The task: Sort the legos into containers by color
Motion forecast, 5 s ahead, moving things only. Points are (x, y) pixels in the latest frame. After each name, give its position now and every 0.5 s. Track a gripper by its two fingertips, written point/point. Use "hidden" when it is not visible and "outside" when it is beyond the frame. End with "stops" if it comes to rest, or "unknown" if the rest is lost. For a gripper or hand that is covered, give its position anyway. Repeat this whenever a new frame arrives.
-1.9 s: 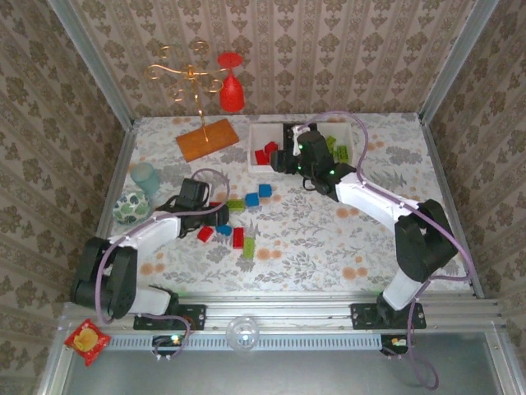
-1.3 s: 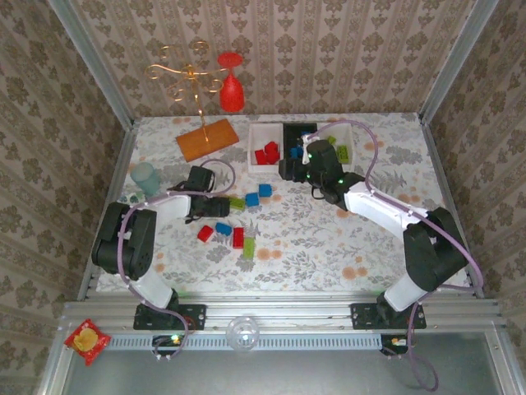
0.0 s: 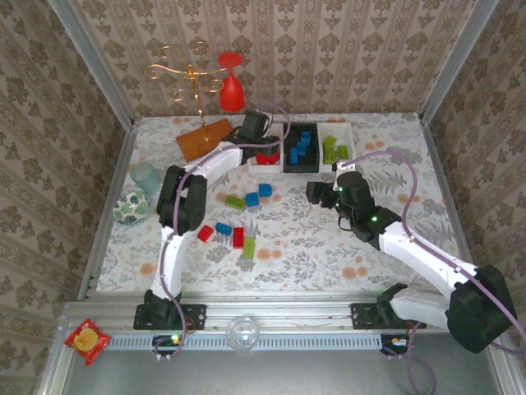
green lego brick: (235, 202) (235, 202) hidden hidden hidden (311, 155) (333, 151) stops
robot's left gripper: (255, 139)/(272, 143) (242, 149)/(265, 156) (221, 201)/(245, 210) (224, 201)/(244, 207) (235, 187)/(251, 192) (303, 149)/(318, 156) (330, 137)/(345, 147) (312, 144)/(331, 158) (222, 163)/(247, 170) (211, 178)/(236, 182) (209, 178)/(234, 182)
robot's right gripper: (312, 184)/(335, 184) (315, 190)/(339, 190) (309, 196)/(333, 195) (310, 194)/(334, 193) (315, 192)/(339, 192) (345, 190)/(371, 196) (347, 193)/(374, 200) (348, 196)/(374, 202) (271, 239)/(295, 230) (241, 256)/(263, 243) (252, 247)/(266, 240)

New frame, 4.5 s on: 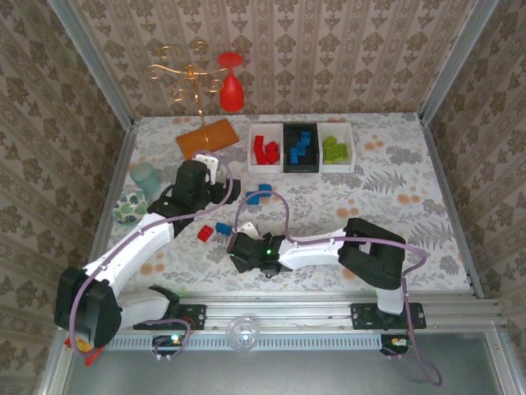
square blue lego brick: (252, 197) (252, 197) (252, 197) (252, 197) (252, 197) (252, 197) hidden hidden hidden (298, 140) hidden
robot's left gripper: (211, 178)/(235, 183) (209, 178)/(234, 182) (210, 179)/(235, 183) (220, 182)/(244, 187) (222, 187)/(246, 193) (229, 196)/(252, 201) (242, 197)/(261, 202) (244, 194)/(256, 197) (257, 168)/(269, 170) (289, 139)/(300, 142) (294, 140)/(311, 147)
robot's right gripper: (241, 256)/(263, 243) (252, 246)/(266, 240) (274, 233)/(282, 230) (329, 162)/(338, 164) (321, 142)/(337, 146) (303, 172)/(324, 171) (313, 181)/(334, 181) (313, 184)/(335, 184) (319, 185)/(341, 186) (325, 192)/(349, 193) (327, 191)/(351, 193)

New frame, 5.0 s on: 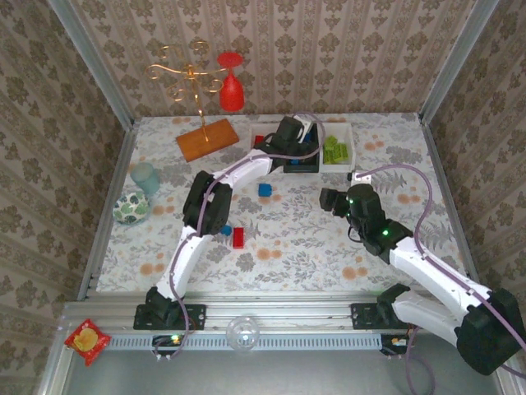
square blue lego brick: (265, 190) (265, 190) hidden hidden hidden (304, 157) stops
robot's left gripper: (294, 140)/(311, 147) (260, 158)/(282, 165) (255, 188)/(275, 193) (259, 188)/(271, 191) (279, 158)/(290, 162) (295, 140)/(310, 145) (271, 146)/(290, 153) (212, 210)/(233, 214) (213, 225)/(229, 229) (214, 225)/(229, 228) (217, 221)/(229, 223)
robot's right gripper: (327, 191)/(351, 193) (325, 198)/(350, 199) (323, 200)/(348, 201) (323, 200)/(347, 201) (323, 200)/(347, 200) (324, 197)/(350, 198) (321, 199)/(346, 199) (303, 213)/(327, 209) stops

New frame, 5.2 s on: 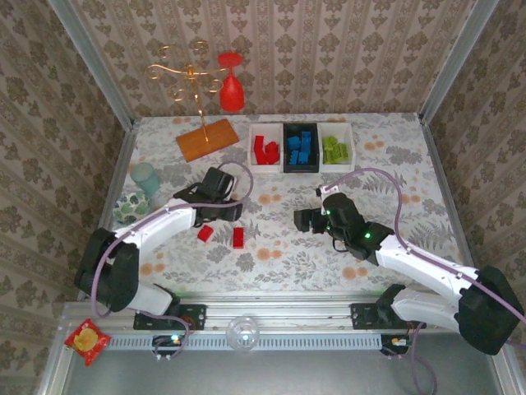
long red lego brick: (238, 238) (238, 238) (238, 238) (238, 238) (238, 238) (238, 238) hidden hidden hidden (265, 151) (265, 151)
robot's left gripper: (223, 207)/(236, 210) (277, 151)/(289, 154) (297, 134)/(314, 139) (252, 168)/(271, 174) (227, 223)/(247, 226) (232, 236)/(244, 238) (242, 206)/(251, 207) (260, 145)/(268, 146) (252, 144)/(268, 148) (199, 208)/(221, 210) (197, 230)/(217, 230)
robot's right gripper: (298, 213)/(323, 209) (311, 202)/(338, 199) (316, 202)/(343, 200) (309, 207)/(336, 204) (286, 217)/(309, 210) (277, 226)/(299, 215) (287, 216)/(313, 207) (297, 208)/(325, 202) stops

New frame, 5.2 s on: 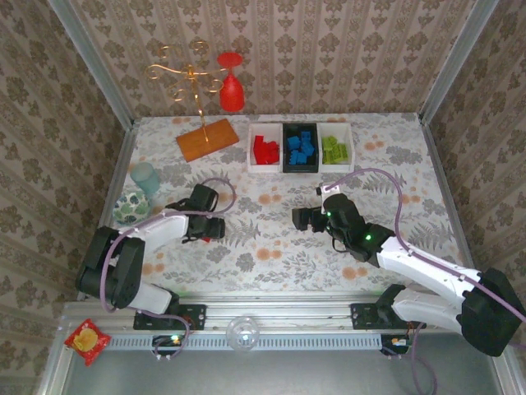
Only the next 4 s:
short red lego brick: (206, 235) hidden hidden (270, 145) stops
robot's left gripper: (203, 230)/(219, 231) (214, 231)/(223, 233) (251, 154)/(259, 155) (262, 132)/(272, 134) (246, 132)/(266, 135) (169, 168)/(199, 165) (153, 181)/(183, 178) (159, 192)/(188, 192) (159, 188)/(188, 187)
robot's right gripper: (297, 210)/(325, 205) (297, 210)/(325, 205) (291, 208)/(317, 201) (305, 197)/(333, 193) (319, 194)/(350, 193) (358, 171)/(391, 176) (368, 180)/(399, 184) (360, 182)/(389, 184) (354, 188)/(382, 189)

